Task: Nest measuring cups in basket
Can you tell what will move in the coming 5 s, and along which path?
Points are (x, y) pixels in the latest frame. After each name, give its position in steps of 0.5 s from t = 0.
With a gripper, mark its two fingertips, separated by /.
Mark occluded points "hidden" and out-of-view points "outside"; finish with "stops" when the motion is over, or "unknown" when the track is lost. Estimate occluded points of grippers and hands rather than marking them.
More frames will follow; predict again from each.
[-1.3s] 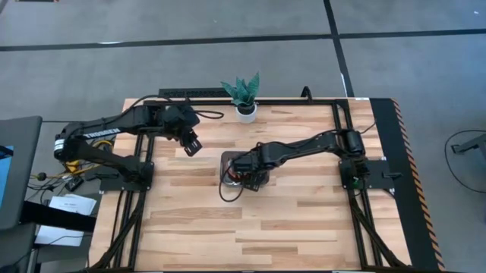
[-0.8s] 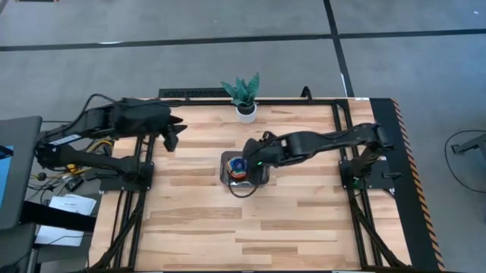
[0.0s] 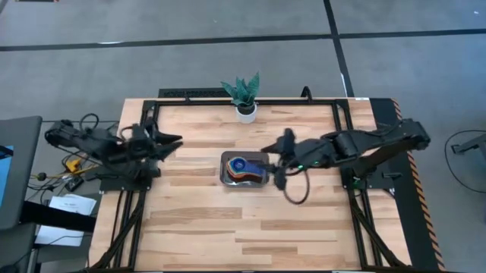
robot's left gripper: (183, 136)/(184, 141) (176, 135)/(177, 136) (180, 145)/(180, 145) (179, 148)/(179, 148) (185, 153)/(185, 153) (188, 164)/(188, 164) (189, 168)/(189, 168) (191, 172)/(191, 172) (192, 168)/(192, 168) stops
robot's right gripper: (254, 163)/(258, 148) (284, 145)/(289, 132) (302, 146)/(302, 145) (310, 155)/(310, 155) (308, 163)/(308, 163) (305, 161)/(305, 161) (304, 165)/(304, 165) stops

